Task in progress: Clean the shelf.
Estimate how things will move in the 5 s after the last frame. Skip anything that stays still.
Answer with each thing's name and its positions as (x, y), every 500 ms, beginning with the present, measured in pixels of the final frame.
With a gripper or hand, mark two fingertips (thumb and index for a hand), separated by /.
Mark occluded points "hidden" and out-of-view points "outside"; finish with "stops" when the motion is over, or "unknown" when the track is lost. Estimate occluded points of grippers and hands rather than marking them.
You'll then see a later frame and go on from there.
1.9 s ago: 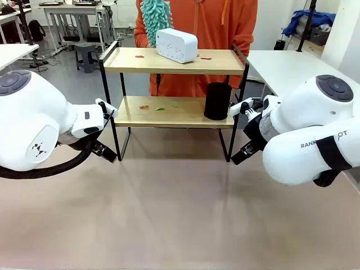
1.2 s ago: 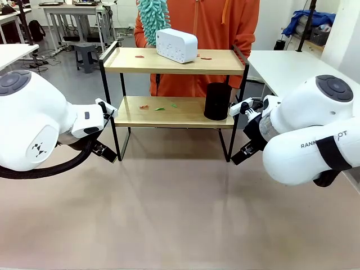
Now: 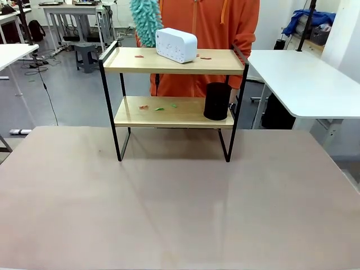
turquoise microfiber duster: (146, 17) (91, 26) (80, 58) (75, 70) (73, 68) (71, 68) (70, 67) (71, 67) (72, 67) (73, 69) (61, 84)
hand on the left: (148, 43)/(152, 49) (115, 34)/(111, 43) (108, 52)/(107, 63) (104, 56)/(104, 70) (103, 53)/(102, 68) (101, 53)/(100, 67) (99, 53)/(99, 67) (100, 53)/(100, 67) (101, 53)/(101, 67) (101, 54)/(101, 69) (107, 68)/(107, 81)
robot's left gripper: outside outside outside (10, 74)/(9, 102) (20, 66)/(19, 96) (44, 51)/(45, 83) (50, 50)/(51, 81) (57, 56)/(58, 82) (61, 64)/(61, 79) (64, 71)/(64, 76) (60, 70)/(60, 74)

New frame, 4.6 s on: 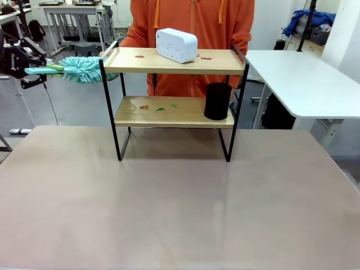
turquoise microfiber duster: (73, 70) (58, 88) (43, 106) (28, 125) (26, 123) (25, 123) (24, 119) (21, 94) (18, 45) (35, 28) (69, 28)
white power strip: (177, 46) (177, 46) (177, 46) (177, 46) (177, 46) (177, 31) (192, 9) (209, 7) (196, 5) (194, 7) (198, 6)
hand on the left: (101, 55)/(101, 69) (109, 72)/(108, 84) (118, 89)/(115, 98) (126, 106)/(123, 113) (129, 103)/(125, 112) (138, 101)/(135, 111) (155, 100)/(152, 110) (160, 101)/(157, 110) (150, 102)/(147, 111) stops
hand on the right: (226, 105)/(227, 113) outside outside outside outside (185, 20)/(168, 12) (202, 8)/(192, 5) (217, 13)/(205, 8) (204, 9)/(191, 4) (202, 12)/(189, 8) (205, 10)/(193, 5)
robot's left gripper: (64, 71)/(64, 75) (53, 70)/(53, 74) outside outside outside outside outside outside outside outside (51, 35)/(46, 36)

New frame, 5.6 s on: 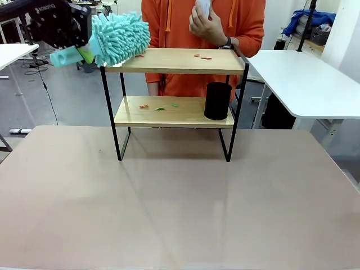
turquoise microfiber duster: (104, 44) (113, 49) (138, 51) (162, 54) (162, 56) (114, 53) (66, 50) (32, 52) (21, 63) (9, 73) (5, 78)
white power strip: (203, 3) (203, 3) (200, 3) (199, 4) (200, 4) (199, 4) (199, 4) (196, 10) (188, 25) (181, 39) (178, 45)
red paper scrap: (139, 56) (145, 57) (169, 59) (189, 61) hidden hidden hidden (196, 195) stops
small pink paper scrap: (197, 55) (197, 55) (197, 55) (205, 57) (226, 75) (228, 117) (229, 160) (230, 186) stops
red paper scrap: (206, 58) (206, 58) (206, 58) (211, 60) (230, 75) (231, 116) (232, 158) (233, 182) stops
hand on the right: (210, 7)/(197, 2) (211, 6)/(198, 1) (207, 6)/(194, 1) (207, 6)/(193, 1) (207, 6)/(193, 1) (207, 6)/(193, 2) (206, 7)/(193, 2) (204, 11)/(192, 6) (200, 22)/(189, 15) (196, 33)/(186, 25) (198, 64)/(204, 62)
robot's left gripper: (90, 61)/(86, 61) (98, 66)/(93, 67) (126, 68)/(121, 68) (147, 72)/(142, 72) (139, 74)/(136, 74) (60, 87)/(61, 87) (25, 69)/(26, 70) outside outside outside outside

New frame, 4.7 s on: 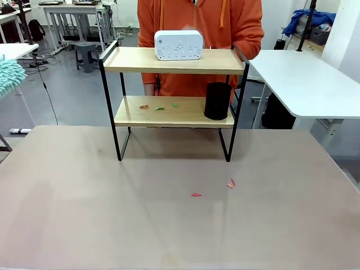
turquoise microfiber duster: (4, 78) (5, 78) (6, 79) (7, 77) (15, 91) (37, 125) (70, 126) (82, 126) (93, 127) (109, 121) (122, 110)
black pen holder cup: (217, 101) (217, 101) (204, 79) (192, 23) (189, 12) (190, 11) (198, 11) (209, 10) (219, 8) (226, 7) (224, 6)
hand on the left: (154, 102)/(150, 111) (152, 102)/(149, 111) (151, 102)/(148, 111) (148, 104)/(145, 113) (146, 105)/(143, 114) (146, 105)/(142, 114) (152, 103)/(148, 112) (159, 101)/(156, 110) (166, 99)/(163, 108) stops
hand on the right: (194, 37)/(185, 28) (201, 82)/(217, 85) (198, 78)/(212, 86) (187, 23)/(195, 20) (185, 13)/(192, 8) (186, 12)/(193, 7) (195, 11)/(201, 6) (205, 10)/(213, 4) (216, 8)/(224, 3) (223, 7)/(231, 1) (222, 6)/(229, 1)
robot's left gripper: outside outside outside outside outside outside (43, 155)/(40, 156) (30, 162)/(27, 162) (54, 162)/(51, 163) (98, 143)/(94, 144) (115, 134)/(111, 135)

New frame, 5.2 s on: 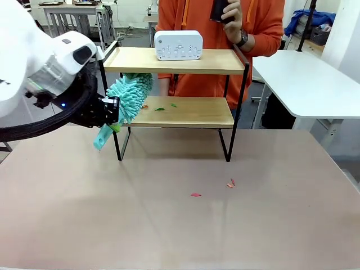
turquoise microfiber duster: (125, 107) (132, 105) (135, 107) (148, 111) (160, 122) (151, 149) (135, 149) (87, 108) (20, 82) (12, 94) (11, 87)
black pen holder cup: (223, 6) (222, 6) (222, 6) (221, 6) (221, 6) (221, 6) (221, 6) (219, 7) (217, 7) (212, 9) (203, 60)
salmon paper scrap: (144, 106) hidden hidden hidden hidden (208, 184) stops
long green paper scrap: (160, 109) (160, 109) (160, 109) (170, 111) (189, 124) hidden (205, 175) stops
small green paper scrap: (174, 105) (174, 105) (174, 105) (177, 107) hidden hidden (210, 163) stops
hand on the right: (220, 6)/(228, 1) (219, 6)/(226, 0) (219, 6)/(226, 0) (218, 6)/(225, 0) (218, 6)/(225, 1) (219, 6)/(226, 1) (218, 6)/(225, 1) (217, 7)/(223, 1) (214, 7)/(220, 2) (209, 10)/(214, 5) (198, 56)/(207, 58)
robot's left gripper: (118, 130)/(114, 131) (125, 128)/(121, 129) (129, 129)/(125, 130) (137, 133)/(133, 134) (147, 147)/(144, 147) (115, 174)/(113, 174) (99, 169)/(99, 168) (32, 142)/(33, 142) outside outside outside

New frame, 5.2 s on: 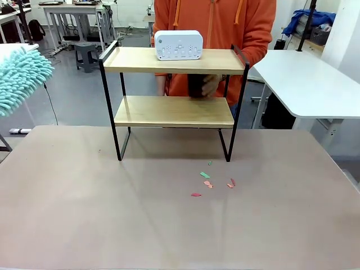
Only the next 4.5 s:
turquoise microfiber duster: (10, 84) (11, 73) (17, 16) (43, 65) (84, 118) (120, 142) (132, 140) (139, 138) (147, 140) (151, 142)
black pen holder cup: (199, 81) (207, 94) stops
hand on the left: (164, 98)/(161, 107) (164, 98)/(160, 107) (164, 99)/(161, 108) outside outside (163, 100)/(159, 109) (149, 101)/(146, 110) (150, 102)/(146, 111) (157, 102)/(153, 111) (160, 102)/(157, 111)
hand on the right: (193, 74)/(204, 80) (200, 93)/(220, 94) (226, 103)/(229, 111) (233, 109)/(235, 119) (243, 107)/(245, 119) (238, 104)/(240, 114) (225, 105)/(227, 114) (225, 105)/(227, 114) (232, 107)/(234, 116) (237, 109)/(239, 119)
robot's left gripper: outside outside outside outside outside outside (16, 156)/(22, 160) (22, 156)/(28, 160) (45, 159)/(50, 163) (48, 157)/(53, 160)
robot's right gripper: outside outside (327, 95)/(333, 71) (313, 97)/(320, 72) (259, 84)/(265, 57) (226, 100)/(233, 71) (235, 133)/(245, 110) (235, 134)/(245, 111) (231, 138)/(239, 120) (238, 153)/(244, 145)

